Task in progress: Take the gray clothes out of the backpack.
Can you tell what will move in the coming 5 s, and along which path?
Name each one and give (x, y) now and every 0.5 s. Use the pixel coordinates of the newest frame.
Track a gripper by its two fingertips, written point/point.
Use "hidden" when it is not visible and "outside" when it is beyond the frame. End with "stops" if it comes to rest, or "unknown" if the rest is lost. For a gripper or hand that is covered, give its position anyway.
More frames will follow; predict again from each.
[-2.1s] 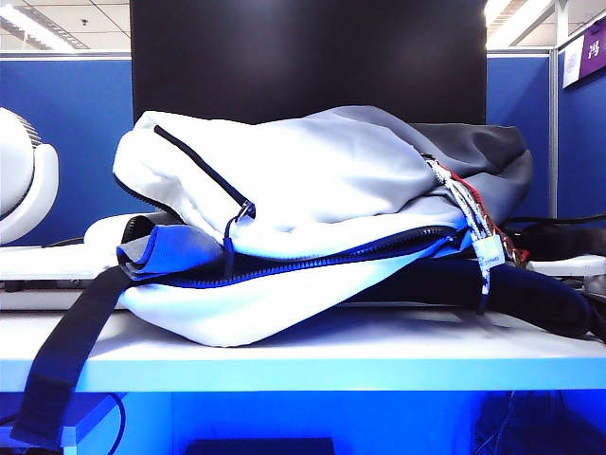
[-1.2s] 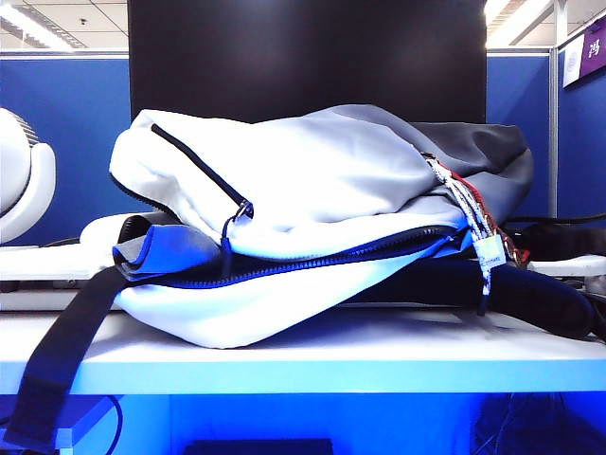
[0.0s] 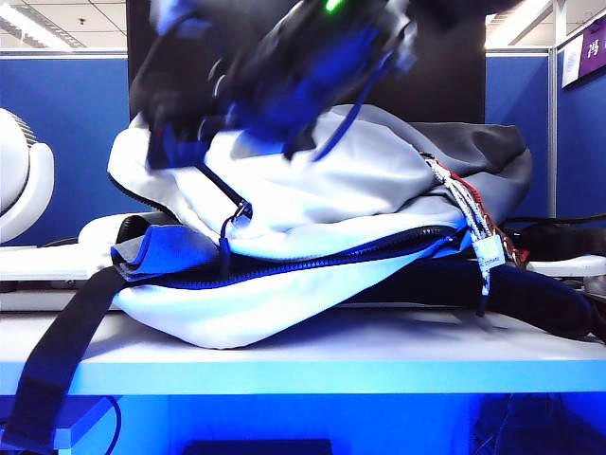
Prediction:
white and gray backpack: (320, 226) (323, 227) (324, 204) (319, 194) (315, 193) (311, 192) (314, 191) (320, 194) (319, 212) (314, 239) (313, 239)
gray clothes: (260, 218) (264, 218) (269, 207) (263, 202) (258, 201) (253, 201) (262, 200) (191, 190) (79, 106) (15, 154) (24, 205)
left gripper: outside outside outside outside outside (317, 142)/(294, 180) (341, 169)/(336, 181) (246, 127)/(239, 139) (80, 43)/(74, 54) outside (33, 166)/(5, 175)
right gripper: (154, 163)/(233, 152) (215, 191)/(255, 210) (280, 77)/(296, 87) (321, 15)/(333, 22) (314, 10)/(326, 18) (306, 5)/(319, 13) (309, 11)/(321, 19) (338, 11)/(351, 19) (340, 51)/(359, 75) (270, 35)/(308, 84) (262, 0)/(296, 45)

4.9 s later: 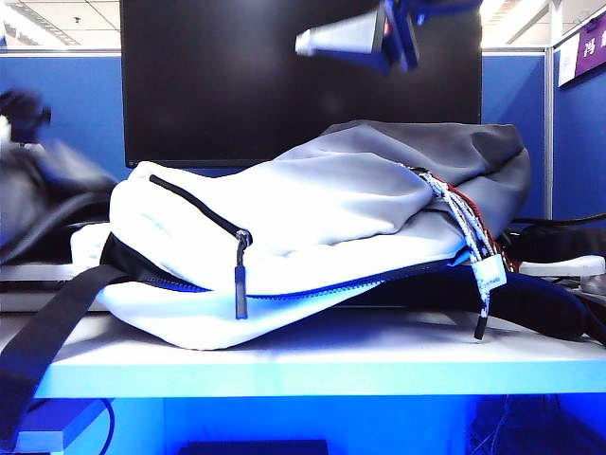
gray clothes: (24, 204) (28, 216) stops

